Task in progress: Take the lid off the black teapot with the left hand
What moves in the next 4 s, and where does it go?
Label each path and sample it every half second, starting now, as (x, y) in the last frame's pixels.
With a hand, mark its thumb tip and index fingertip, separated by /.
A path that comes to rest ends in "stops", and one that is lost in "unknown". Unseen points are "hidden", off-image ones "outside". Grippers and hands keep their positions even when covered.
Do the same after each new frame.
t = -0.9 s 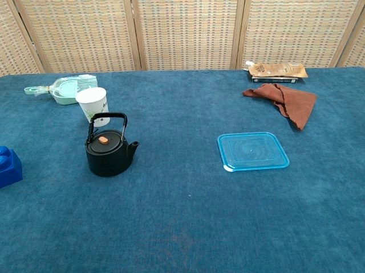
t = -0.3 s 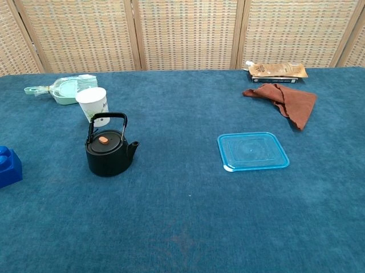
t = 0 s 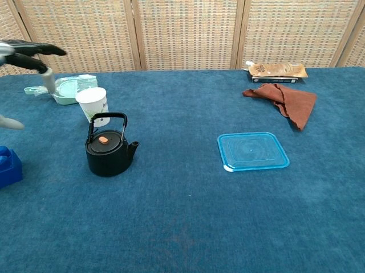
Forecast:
black teapot lid with orange knob: (106, 143) (106, 143) (106, 143) (106, 143) (106, 143) (107, 141) (87, 122) (63, 127) (52, 142)
five-fingered robot hand: (23, 126)/(52, 93) (70, 126)/(83, 113) (86, 132)/(97, 122) (96, 137)/(106, 129) (100, 142)/(109, 135) (103, 141)/(111, 136) (83, 120)/(89, 117) (59, 125)/(65, 121) (49, 140)/(54, 136)

